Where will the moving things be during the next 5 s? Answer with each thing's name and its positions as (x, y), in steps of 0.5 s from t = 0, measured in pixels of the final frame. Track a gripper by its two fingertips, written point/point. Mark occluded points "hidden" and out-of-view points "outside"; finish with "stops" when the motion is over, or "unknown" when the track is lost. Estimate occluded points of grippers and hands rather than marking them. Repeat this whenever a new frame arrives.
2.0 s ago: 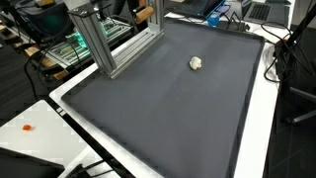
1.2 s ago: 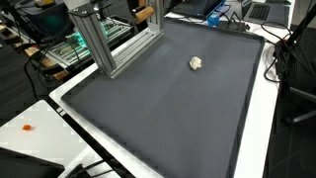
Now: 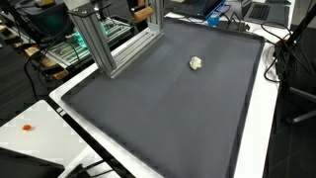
wooden dough roller: (142, 12) (144, 8) (147, 5) (150, 2) (159, 3) (168, 3) (183, 8) (194, 19) (196, 34) (197, 45) (198, 52)
black robot gripper: outside outside outside outside outside outside outside (189, 3)/(196, 0) (191, 14)/(198, 10) (193, 28)/(198, 23) (195, 36)/(200, 30)

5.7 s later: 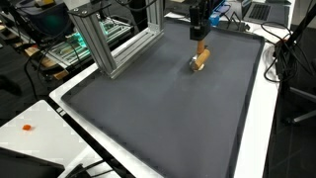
wooden dough roller: (200, 56) (200, 57) (196, 55) (193, 54) (191, 55) (190, 56) (189, 56) (189, 55) (191, 55) (195, 54) (199, 55)
black robot gripper: (197, 40)/(203, 34) (196, 41)/(203, 35) (192, 39)/(199, 34) (189, 39)/(196, 34) (188, 40)/(194, 34) (190, 41)/(193, 36) (192, 41)/(193, 35) (191, 39)/(192, 33) (193, 38)/(194, 32) (196, 38)/(196, 32) (200, 39)/(199, 33)

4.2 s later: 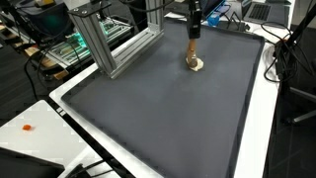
wooden dough roller: (192, 54) (196, 55) (200, 55) (204, 55) (193, 56) (187, 56) (192, 56) (197, 55) (204, 56) (210, 58) (206, 57)
black robot gripper: (195, 38)/(195, 32) (198, 38)/(197, 32) (201, 39)/(200, 33) (203, 39)/(202, 33) (193, 40)/(193, 34) (188, 41)/(188, 35) (192, 40)/(192, 34) (196, 40)/(196, 34) (201, 41)/(202, 35) (204, 42)/(207, 36) (202, 41)/(204, 35)

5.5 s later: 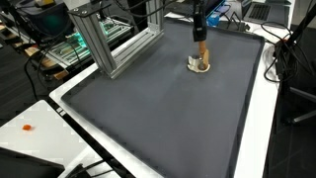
wooden dough roller: (203, 57) (198, 56) (193, 55) (187, 55) (186, 54) (196, 56) (203, 57) (202, 57) (192, 55) (186, 54) (182, 52)
black robot gripper: (199, 41)/(201, 35) (193, 40)/(198, 35) (187, 40)/(194, 34) (183, 40)/(190, 34) (182, 40)/(189, 34) (191, 41)/(196, 35) (197, 42)/(200, 36) (196, 41)/(200, 36) (189, 40)/(193, 34) (184, 39)/(189, 33) (181, 36)/(186, 31)

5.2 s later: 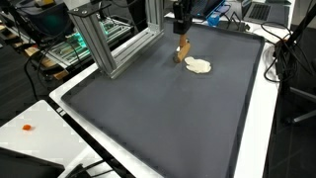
wooden dough roller: (182, 50) (173, 34) (162, 17) (157, 12) (151, 10) (146, 11) stops
black robot gripper: (180, 34)/(186, 29) (171, 14)/(178, 10) outside outside outside outside outside outside outside outside outside

